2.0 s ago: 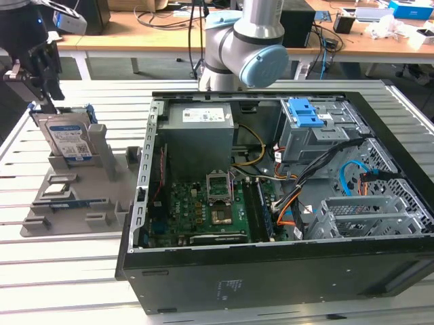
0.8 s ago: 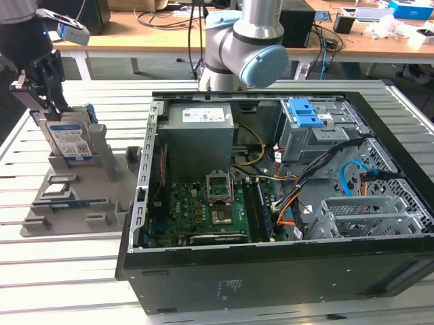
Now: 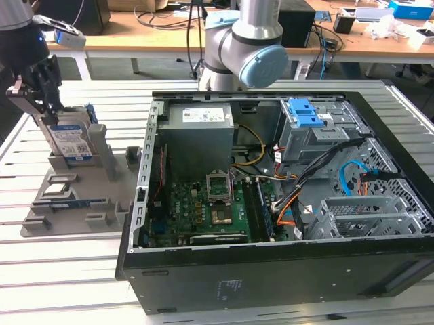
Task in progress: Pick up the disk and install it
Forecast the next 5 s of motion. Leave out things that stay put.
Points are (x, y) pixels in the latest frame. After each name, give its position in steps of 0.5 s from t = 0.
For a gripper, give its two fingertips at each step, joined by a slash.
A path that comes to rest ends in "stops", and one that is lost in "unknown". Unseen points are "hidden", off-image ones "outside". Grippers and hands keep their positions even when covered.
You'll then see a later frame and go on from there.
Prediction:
hard disk in blue caddy: (68, 135) (68, 135) (68, 135) (68, 135) (68, 134) (68, 134) (68, 134) (68, 133) (67, 131) (66, 126) (65, 123)
gripper: (59, 112)/(52, 124) (61, 116)/(54, 128) (63, 119)/(57, 131) (64, 121)/(58, 133) (63, 123)/(59, 131) (63, 123)/(59, 131) (63, 123)/(59, 131) (63, 123)/(59, 131) (62, 120)/(58, 129) (60, 116)/(56, 124) (58, 111)/(53, 119)

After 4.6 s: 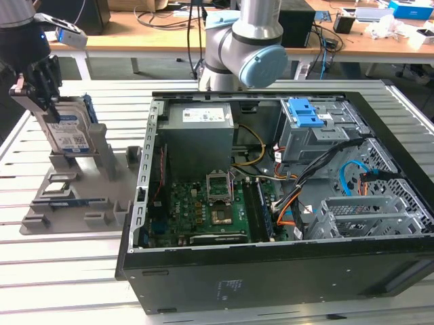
hard disk in blue caddy: (66, 125) (65, 122) (64, 119) (63, 115) (62, 112) (61, 109) (60, 107) (59, 105) (58, 103) (58, 99) (57, 95)
gripper: (60, 115)/(55, 123) (58, 110)/(53, 118) (56, 106)/(51, 114) (55, 102)/(50, 111) (53, 99)/(48, 107) (52, 96)/(47, 104) (51, 93)/(46, 102) (51, 91)/(45, 100) (50, 88)/(45, 97) (49, 85)/(44, 94) (48, 82)/(42, 91)

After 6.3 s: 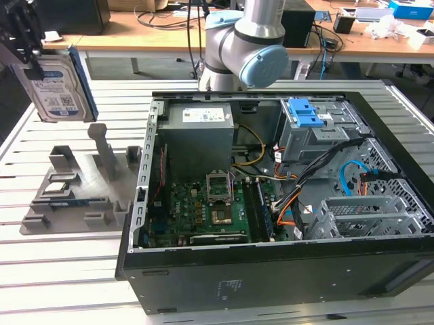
hard disk in blue caddy: (55, 85) (54, 82) (52, 78) (50, 73) (48, 69) (46, 64) (44, 58) (42, 53) (41, 48) (39, 43) (34, 40)
gripper: (44, 70)/(38, 79) (42, 66)/(37, 75) (41, 62)/(35, 71) (39, 58)/(34, 66) (37, 53)/(32, 62) (35, 47)/(29, 56) (33, 42)/(27, 50) (31, 36)/(25, 44) (27, 27)/(21, 35) (24, 26)/(17, 34) (21, 24)/(14, 31)

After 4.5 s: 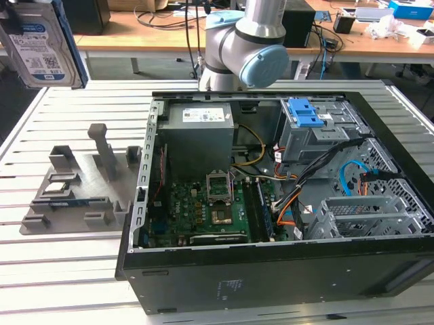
hard disk in blue caddy: (39, 43) (34, 40) (30, 32) (29, 31) (33, 30) (45, 30) (56, 30) (67, 30) (79, 30) (90, 30) (100, 30)
gripper: (24, 26)/(17, 34) (21, 24)/(14, 31) (16, 12)/(8, 19) (15, 10)/(7, 18) (18, 10)/(11, 18) (29, 11)/(22, 18) (41, 11)/(34, 18) (55, 11)/(48, 18) (67, 11)/(62, 18) (80, 11)/(75, 18) (90, 11)/(86, 18)

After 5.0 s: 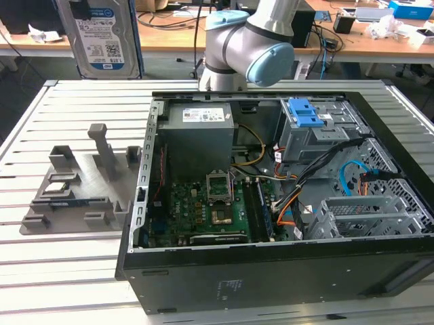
hard disk in blue caddy: (100, 30) (112, 31) (123, 31) (134, 31) (146, 31) (159, 31) (173, 32) (186, 32) (200, 32) (214, 32) (229, 32)
gripper: (90, 11)/(86, 18) (103, 12)/(99, 19) (113, 12)/(109, 19) (124, 12)/(121, 19) (138, 12)/(136, 19) (152, 12)/(150, 19) (165, 13)/(164, 19) (179, 13)/(178, 20) (190, 13)/(190, 20) (205, 13)/(205, 20) (219, 13)/(220, 20)

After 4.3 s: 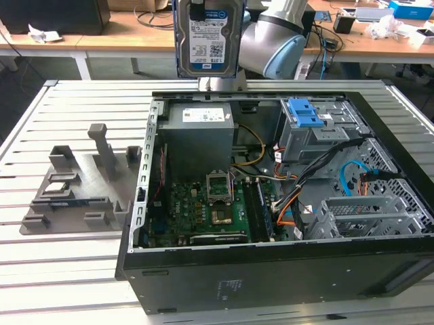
hard disk in blue caddy: (208, 32) (223, 32) (235, 32) (243, 32) (252, 32) (259, 32) (264, 32) (266, 35) (268, 38) (271, 43) (273, 46)
gripper: (200, 13)/(201, 20) (213, 13)/(214, 20) (225, 14)/(227, 20) (235, 14)/(236, 21) (243, 14)/(245, 21) (251, 14)/(253, 21) (256, 14)/(258, 21) (257, 15)/(260, 22) (259, 19)/(262, 26) (262, 23)/(265, 31) (263, 26)/(266, 34)

